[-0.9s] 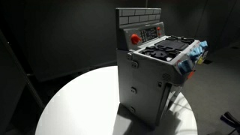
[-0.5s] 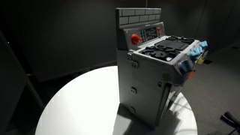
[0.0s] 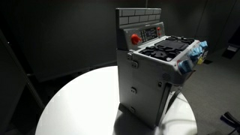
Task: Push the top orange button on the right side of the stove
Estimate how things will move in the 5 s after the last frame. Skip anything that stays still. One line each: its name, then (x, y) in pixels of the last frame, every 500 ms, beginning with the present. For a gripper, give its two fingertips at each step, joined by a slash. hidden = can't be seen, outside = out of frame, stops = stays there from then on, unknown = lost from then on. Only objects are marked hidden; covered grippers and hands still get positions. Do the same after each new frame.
black robot gripper: (226, 57)/(238, 56) (203, 40)/(218, 38) (182, 25)/(198, 22) (175, 26)/(191, 24) (168, 27)/(185, 25) (165, 28)/(181, 26) (162, 29)/(177, 27) (161, 30)/(176, 28) (167, 31)/(182, 29) (178, 32)/(193, 30) (195, 34)/(210, 31)

